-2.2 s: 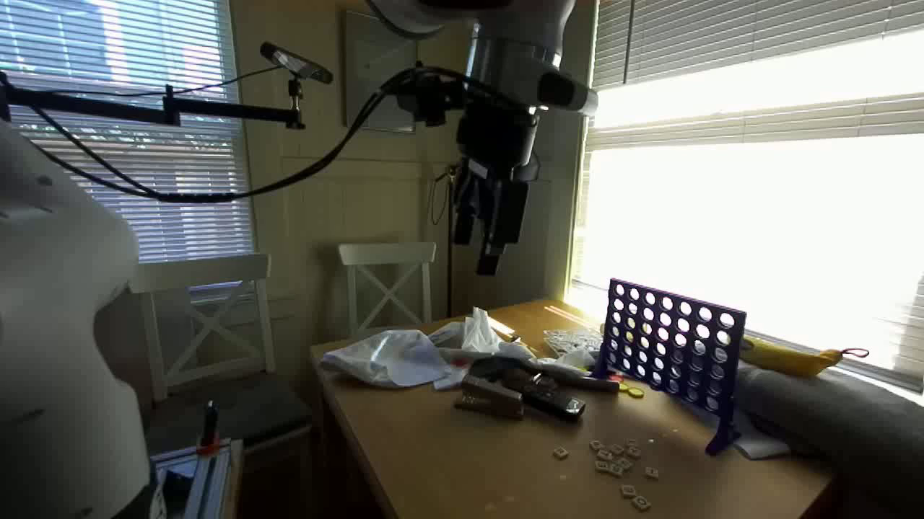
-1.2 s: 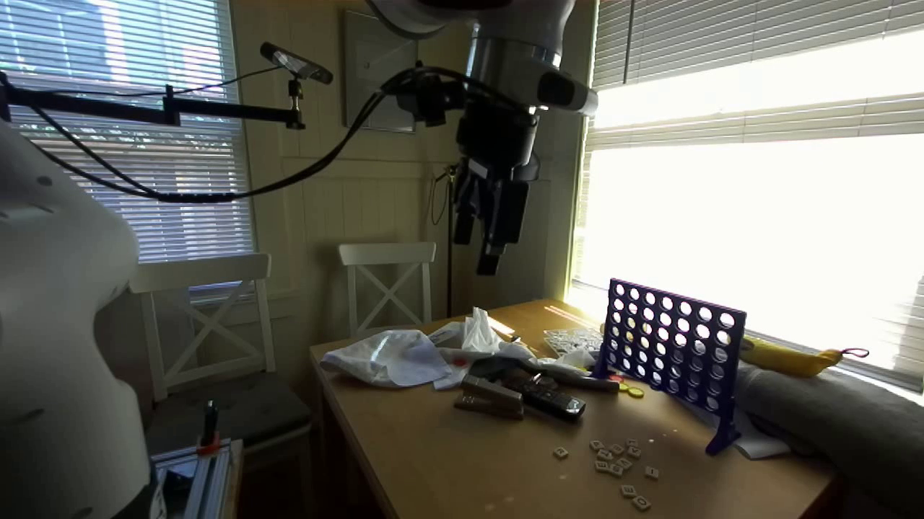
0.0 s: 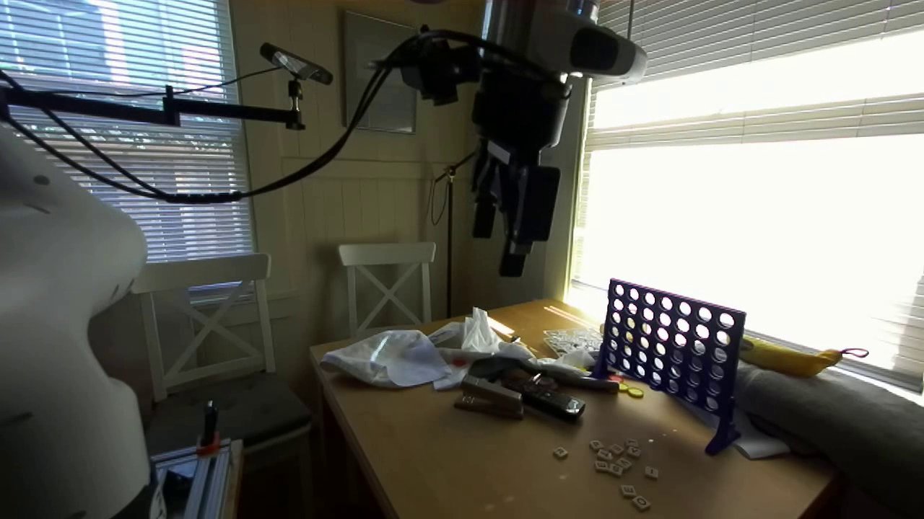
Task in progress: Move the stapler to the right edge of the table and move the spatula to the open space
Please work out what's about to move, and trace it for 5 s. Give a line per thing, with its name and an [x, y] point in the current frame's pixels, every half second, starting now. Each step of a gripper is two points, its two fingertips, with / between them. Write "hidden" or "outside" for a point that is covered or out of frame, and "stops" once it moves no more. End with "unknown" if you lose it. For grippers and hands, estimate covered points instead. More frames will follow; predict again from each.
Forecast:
gripper: [510, 276]/[485, 241] [509, 274]/[483, 240] [509, 274]/[483, 240] [510, 275]/[491, 244] [501, 295]/[495, 270] [499, 334]/[501, 308] [501, 339]/[505, 313] [490, 376]/[502, 350] [485, 401]/[493, 376] [493, 404]/[499, 383] [497, 396]/[500, 387]

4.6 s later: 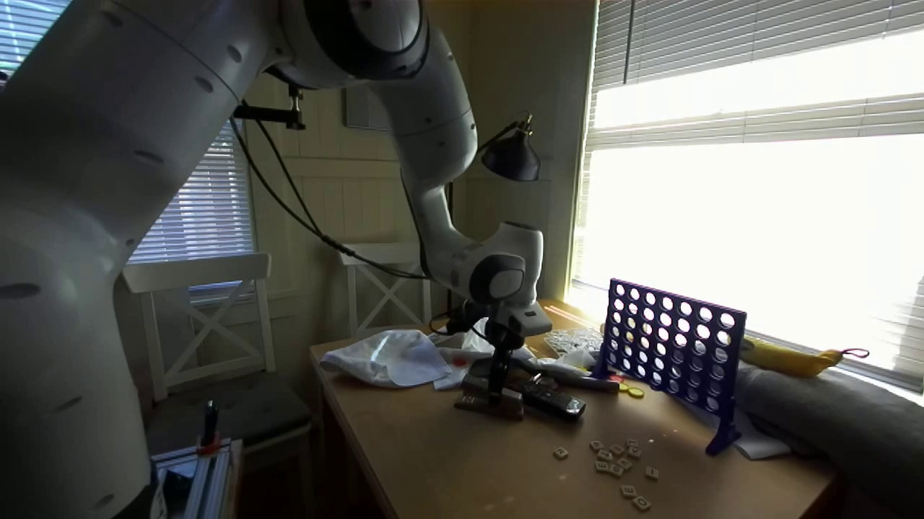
grey metal stapler: [489, 398] [488, 390] [508, 390] [537, 394] [567, 405] [652, 435] [694, 448] [709, 459] [720, 472] [730, 485] [727, 499]
gripper: [495, 402]/[500, 384] [496, 396]/[498, 387] [515, 369]/[517, 360] [548, 398]/[543, 385] [569, 407]/[562, 393] [679, 452]/[657, 430] [729, 443]/[703, 430] [730, 451]/[700, 438] [763, 497]/[728, 483] [766, 496]/[736, 481] [737, 497]/[710, 480]

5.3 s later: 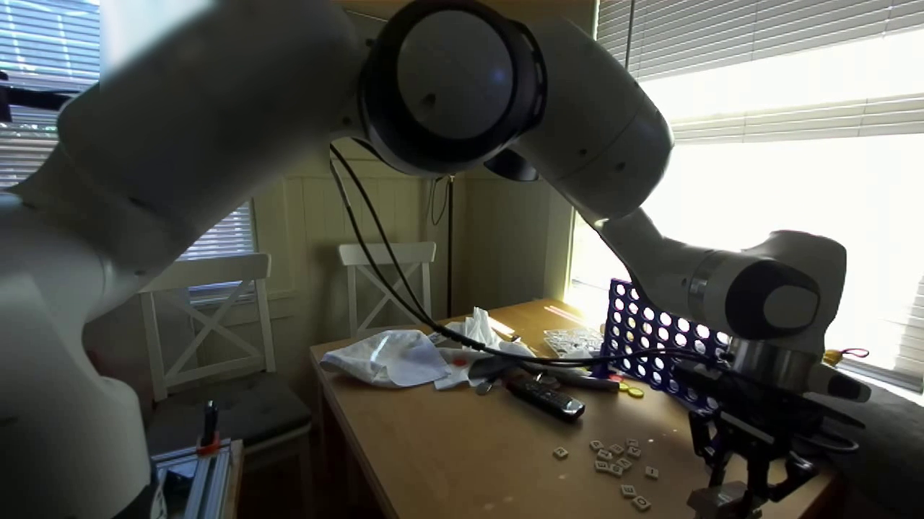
gripper: [743, 517]/[716, 498] outside/[712, 496] [802, 470]/[721, 439] [740, 437]/[669, 419] [706, 431]/[640, 421] [628, 399]/[578, 399] [572, 358]/[533, 368] [589, 352]/[550, 364] [576, 350]/[539, 362] [555, 348]/[521, 361] [540, 350]/[505, 361]

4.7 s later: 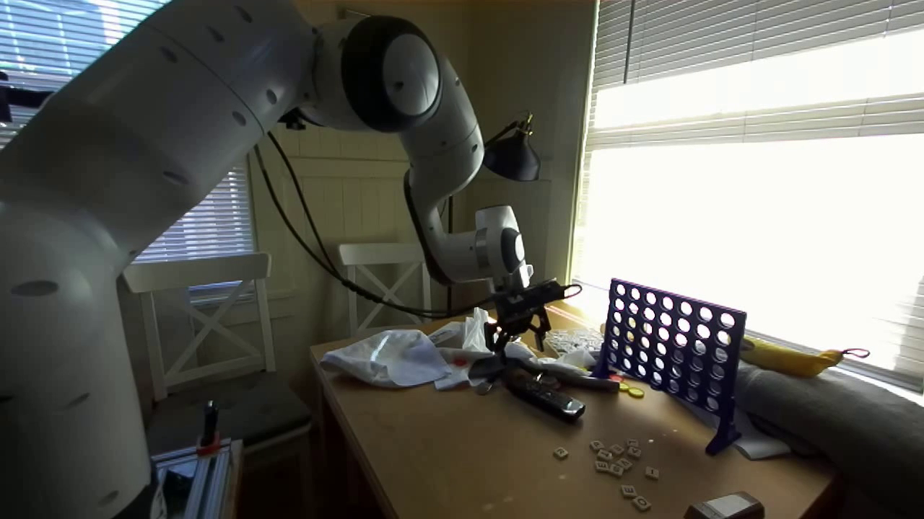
black spatula with steel handle: [541, 372] [541, 372] [541, 372] [541, 372] [541, 372] [541, 372] [541, 372] [541, 372] [538, 369] [534, 367] [532, 355]
gripper: [541, 349]/[508, 362] [539, 352]/[503, 362] [534, 359]/[498, 367] [528, 360]/[494, 367] [529, 365]/[499, 372] [539, 364]/[511, 371] [543, 368]/[514, 372] [538, 368]/[510, 371] [530, 378]/[506, 380] [524, 370]/[516, 372] [520, 360]/[516, 361]

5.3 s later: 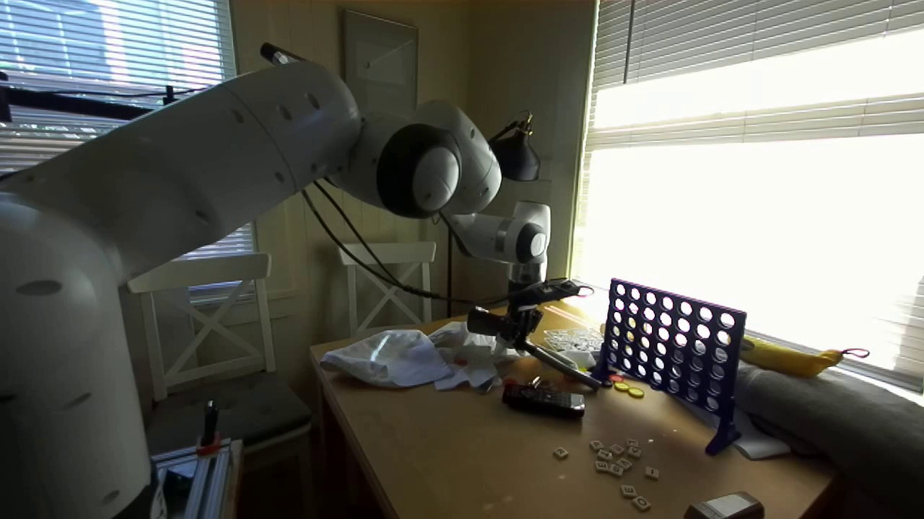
black spatula with steel handle: [531, 347] [531, 361] [531, 362] [531, 362] [531, 362] [531, 362] [531, 363] [531, 365] [531, 367] [530, 367] [535, 359]
gripper: [522, 349]/[518, 351] [521, 341]/[519, 342] [523, 344]/[521, 345] [526, 345]/[509, 351] [527, 352]/[499, 361] [527, 360]/[499, 370] [525, 360]/[499, 371] [534, 357]/[510, 368] [532, 366]/[517, 371] [530, 369]/[525, 371] [523, 350]/[518, 352]

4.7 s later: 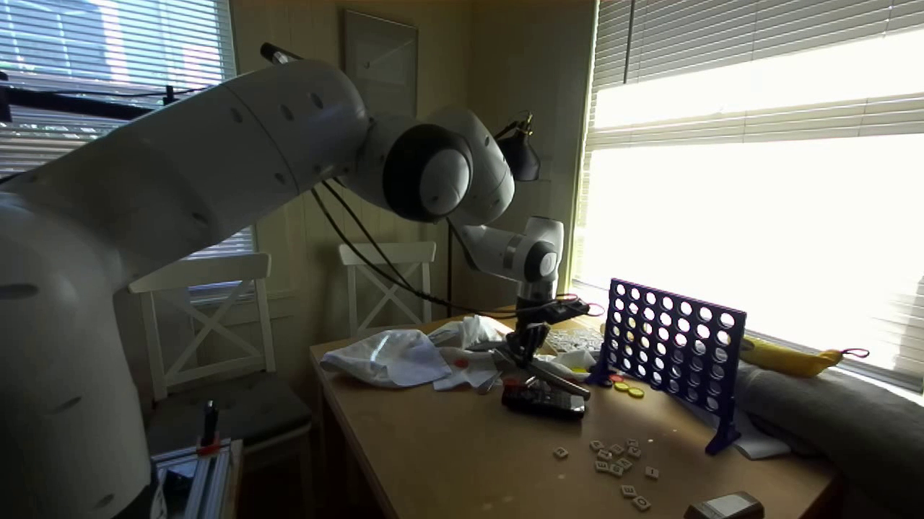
black spatula with steel handle: [528, 366] [541, 352] [554, 337] [552, 351] [541, 383] [521, 403] [496, 418] stops
gripper: [528, 365]/[523, 368] [522, 336]/[517, 339] [546, 325]/[539, 328] [556, 342]/[547, 345] [549, 362]/[539, 364] [526, 387]/[515, 388] [494, 408]/[484, 411] [490, 423]/[481, 428] [488, 413]/[479, 418] stops

